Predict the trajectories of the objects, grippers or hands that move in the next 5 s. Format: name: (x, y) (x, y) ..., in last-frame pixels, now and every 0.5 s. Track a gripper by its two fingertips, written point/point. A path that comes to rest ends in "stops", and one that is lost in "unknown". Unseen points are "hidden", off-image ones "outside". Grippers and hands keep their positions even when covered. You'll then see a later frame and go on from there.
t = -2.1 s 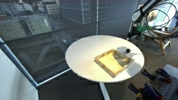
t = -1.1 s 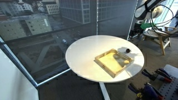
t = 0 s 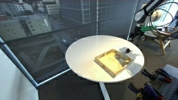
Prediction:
gripper: (138, 40)/(132, 42) (137, 41)/(131, 43) (136, 42)/(130, 43) (136, 43)/(129, 44) (135, 44)/(128, 45) (134, 45)/(128, 46) (133, 46)/(127, 47) (132, 47)/(126, 48) (132, 48)/(126, 49) (131, 49)/(125, 50) (131, 49)/(126, 51)

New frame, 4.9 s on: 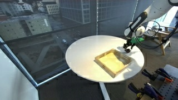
dark red plum: (128, 51) (128, 51) (128, 50) (128, 49) (129, 47) (129, 45) (130, 43) (131, 40) (131, 37) (130, 37) (128, 37)
gripper: (131, 49)/(125, 51) (130, 50)/(126, 51) (130, 50)/(126, 51) (130, 49)/(126, 50) (131, 47)/(127, 48) (132, 45)/(128, 46) (132, 42)/(128, 43) (133, 39)/(129, 40) (134, 37)/(130, 38) (132, 37)/(128, 38) (130, 37)/(126, 38)

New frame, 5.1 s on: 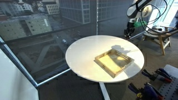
dark red plum: (127, 37) (126, 38) (124, 38) (123, 37) (122, 38) (121, 39) (121, 40) (121, 41) stops
gripper: (129, 37)/(126, 38) (127, 37)/(124, 38) (126, 37)/(123, 38) (124, 36)/(121, 38) (123, 37)/(120, 38) (123, 38)/(120, 40) (122, 39)/(120, 41) (122, 40)/(119, 42) stops

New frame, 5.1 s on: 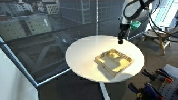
dark red plum: (120, 42) (120, 42) (119, 43) (118, 45) (117, 48) (117, 51) (118, 54) (118, 56) (117, 58) stops
gripper: (122, 41)/(119, 43) (121, 41)/(119, 43) (120, 41)/(118, 44) (119, 43)/(117, 46) (118, 46)/(116, 49) (117, 49)/(115, 51) (118, 52)/(116, 54) (119, 54)/(117, 57) (118, 56)/(116, 58) stops

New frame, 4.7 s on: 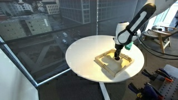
gripper: (118, 56)/(116, 59) (118, 57)/(116, 59) (118, 58)/(116, 60) (118, 57)/(116, 60) (119, 56)/(115, 60) (118, 55)/(115, 59) (118, 52)/(115, 56) (120, 49)/(116, 53) (121, 47)/(118, 51) (122, 44)/(119, 48) (122, 43)/(119, 47)

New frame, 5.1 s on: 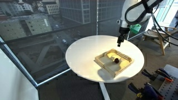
gripper: (122, 42)/(119, 46) (122, 41)/(118, 45) (122, 41)/(118, 44) (122, 41)/(118, 44) (122, 41)/(118, 45) (122, 42)/(118, 45) (122, 42)/(118, 46) (122, 44)/(118, 47) (122, 45)/(118, 49) (122, 47)/(118, 50) (121, 49)/(117, 52)

